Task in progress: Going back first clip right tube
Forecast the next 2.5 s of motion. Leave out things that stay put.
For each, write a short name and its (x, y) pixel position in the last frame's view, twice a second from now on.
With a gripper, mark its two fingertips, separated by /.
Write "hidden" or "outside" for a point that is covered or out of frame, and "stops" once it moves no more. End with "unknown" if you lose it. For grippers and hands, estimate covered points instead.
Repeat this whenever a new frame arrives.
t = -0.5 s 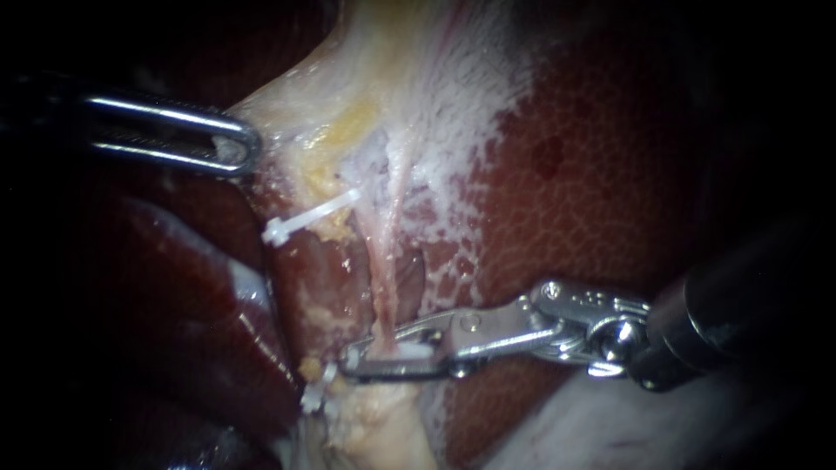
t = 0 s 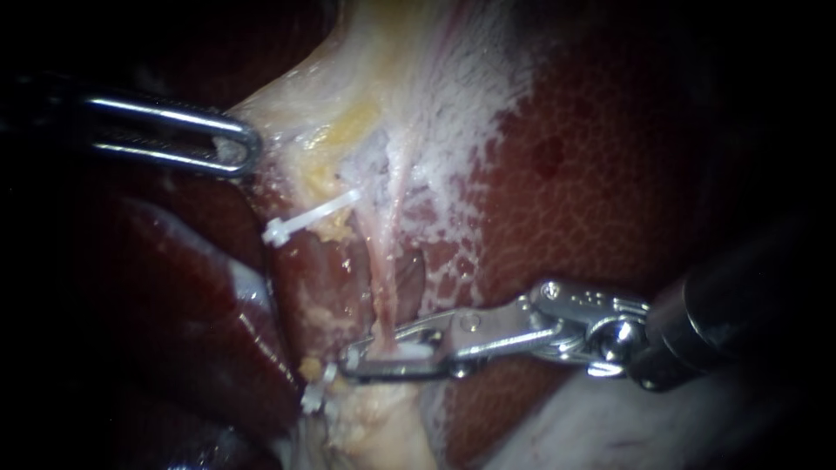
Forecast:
white surgical clip: (391, 354) (395, 349) (393, 347) (397, 348) (400, 347) (406, 346)
left gripper: (259, 154)/(255, 146) (259, 155)/(255, 148) (259, 157)/(255, 149) (260, 161)/(256, 153) (265, 165)/(261, 157) (281, 176)/(277, 167)
right gripper: (346, 354)/(347, 373) (362, 333)/(362, 403) (364, 302)/(366, 384) (439, 288)/(446, 371) (488, 245)/(496, 336) (498, 242)/(504, 333)

